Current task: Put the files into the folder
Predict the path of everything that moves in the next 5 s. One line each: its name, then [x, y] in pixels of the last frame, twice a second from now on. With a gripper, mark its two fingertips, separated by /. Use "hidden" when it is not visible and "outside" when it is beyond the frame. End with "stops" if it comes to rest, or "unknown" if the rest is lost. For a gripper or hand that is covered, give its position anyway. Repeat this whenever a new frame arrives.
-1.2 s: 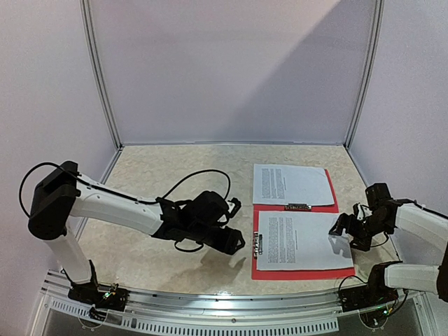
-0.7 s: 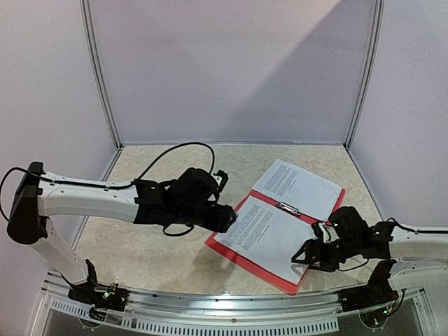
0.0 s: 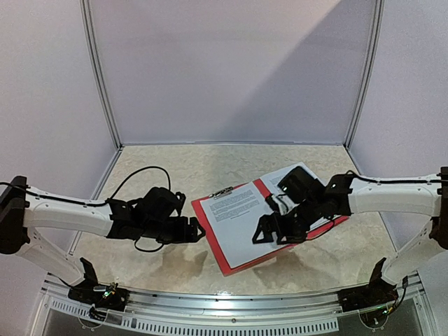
red folder with clipped papers: [269, 216] [269, 216] [269, 216] [260, 211] [252, 206] [246, 203] [250, 209] stops
robot's left gripper: [184, 235]/[205, 232] [190, 250]/[207, 240] [205, 254]/[219, 241] [224, 258]/[232, 242] [220, 206]/[238, 193] [241, 188]/[267, 188] [259, 175]/[289, 182] [209, 205]/[225, 207] [225, 201]/[235, 202] [239, 221]/[247, 221] [242, 219]/[249, 219]
robot's right gripper: [254, 240]/[278, 241] [313, 189]/[335, 198] [328, 193]/[349, 203] [319, 194]/[336, 204] [294, 207]/[312, 213] [270, 226]/[285, 232] [296, 212]/[314, 224] [287, 211]/[297, 215] [275, 212]/[282, 213] [273, 212]/[281, 212] [282, 194]/[299, 192]

